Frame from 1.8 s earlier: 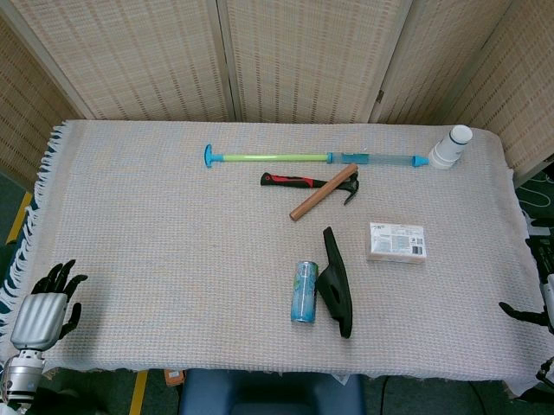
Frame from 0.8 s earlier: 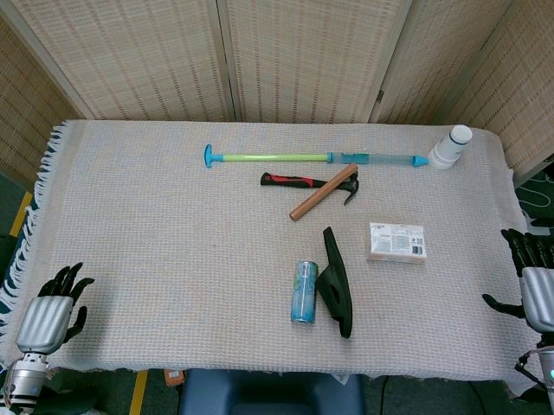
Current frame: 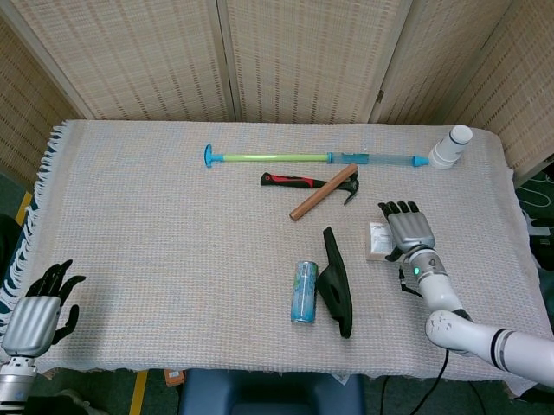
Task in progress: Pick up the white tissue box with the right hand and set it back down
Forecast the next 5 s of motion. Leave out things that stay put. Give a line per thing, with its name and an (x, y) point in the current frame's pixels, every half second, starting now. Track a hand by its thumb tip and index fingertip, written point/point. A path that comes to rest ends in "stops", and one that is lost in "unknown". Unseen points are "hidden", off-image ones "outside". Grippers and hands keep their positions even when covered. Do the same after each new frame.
white tissue box: (396, 243) (396, 243) (397, 244) (396, 243) (380, 236) (380, 224) (386, 228) (384, 235) (384, 240) (385, 244) (387, 244)
right robot hand: (386, 258)/(378, 204) (382, 265)/(373, 214) (380, 263)/(372, 219) (376, 259)/(370, 221) (363, 248)/(365, 211) (377, 233)/(384, 193) (387, 239)/(394, 198) (385, 245)/(391, 206) (386, 250)/(391, 212) (388, 255)/(393, 218) (389, 257)/(397, 218)

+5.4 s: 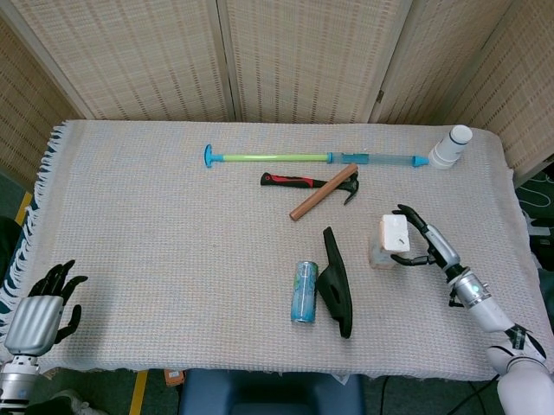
white tissue box: (389, 242) (389, 242) (389, 242) (389, 242) (389, 242) (389, 242) (389, 242) (390, 243) (384, 240) (389, 224) (394, 220)
right robot hand: (391, 256)/(392, 212) (394, 256)/(400, 199) (393, 258)/(391, 197) (402, 255)/(396, 197) (397, 256)/(389, 200) (392, 257)/(385, 205) (391, 259)/(383, 211) (392, 258)/(386, 216) (388, 253)/(384, 213) (400, 240)/(402, 200) (411, 237)/(417, 197)

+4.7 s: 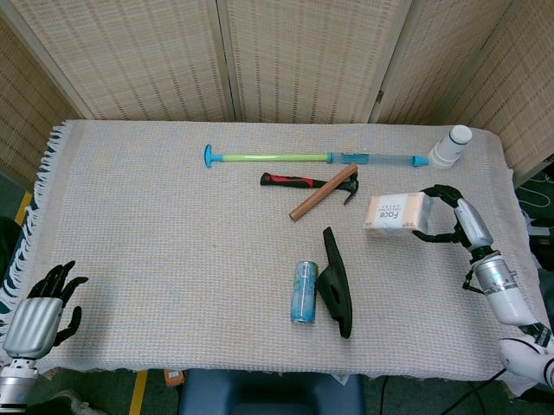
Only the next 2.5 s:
white tissue box: (397, 214) (391, 224) (384, 231) (386, 236) (393, 240) (399, 241)
right robot hand: (413, 232)/(420, 192) (410, 241)/(415, 202) (403, 246)/(406, 209) (405, 251)/(407, 215) (411, 257)/(411, 221) (417, 258)/(416, 223)

